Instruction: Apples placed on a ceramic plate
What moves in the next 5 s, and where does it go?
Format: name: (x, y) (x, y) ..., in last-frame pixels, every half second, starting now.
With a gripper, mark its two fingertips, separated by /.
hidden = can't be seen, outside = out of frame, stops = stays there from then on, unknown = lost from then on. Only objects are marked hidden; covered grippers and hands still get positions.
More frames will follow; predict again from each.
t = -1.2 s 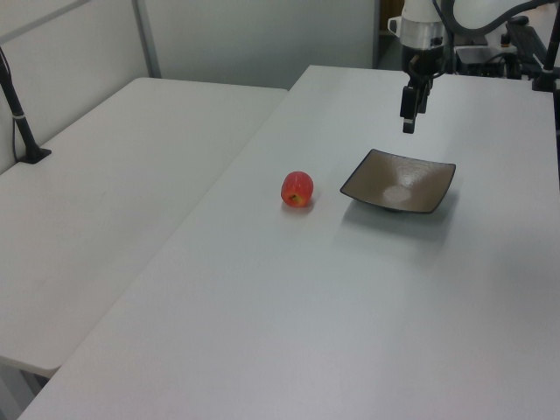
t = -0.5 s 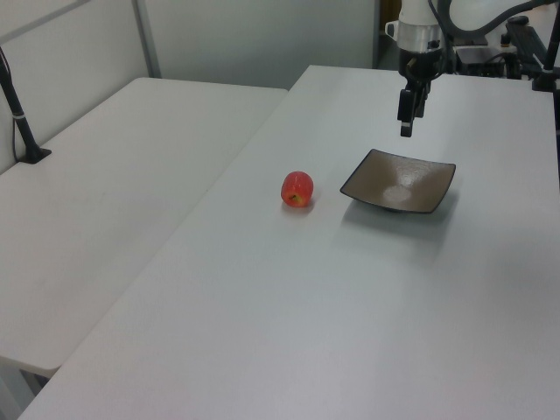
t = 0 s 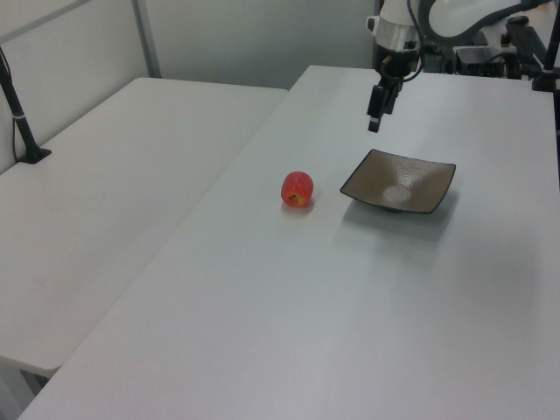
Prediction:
red apple: (297, 189) (297, 189) (297, 189) (297, 189) (297, 189) (296, 183) (294, 168) (318, 146) (372, 166) (398, 184) (391, 186)
gripper: (387, 114)/(374, 131) (341, 126)/(327, 142) (313, 148)/(300, 167) (303, 168)/(292, 191) (303, 172)/(293, 196) (301, 179)/(294, 198) (300, 159)/(292, 177) (322, 133)/(314, 151) (358, 144)/(353, 164) (363, 144)/(357, 171) (379, 156)/(370, 180)

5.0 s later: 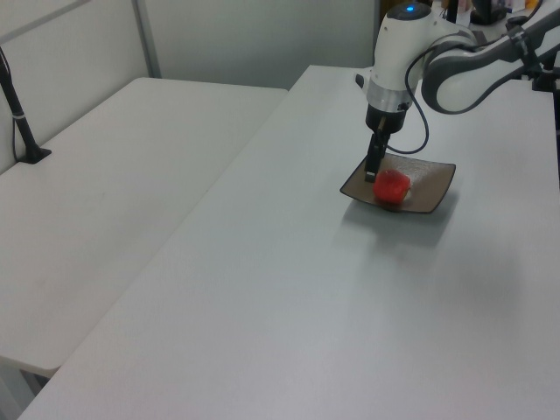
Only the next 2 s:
gripper: (378, 156)/(370, 180) (423, 129)/(416, 148) (421, 119)/(414, 135) (420, 100)/(411, 115) (421, 101)/(413, 119)

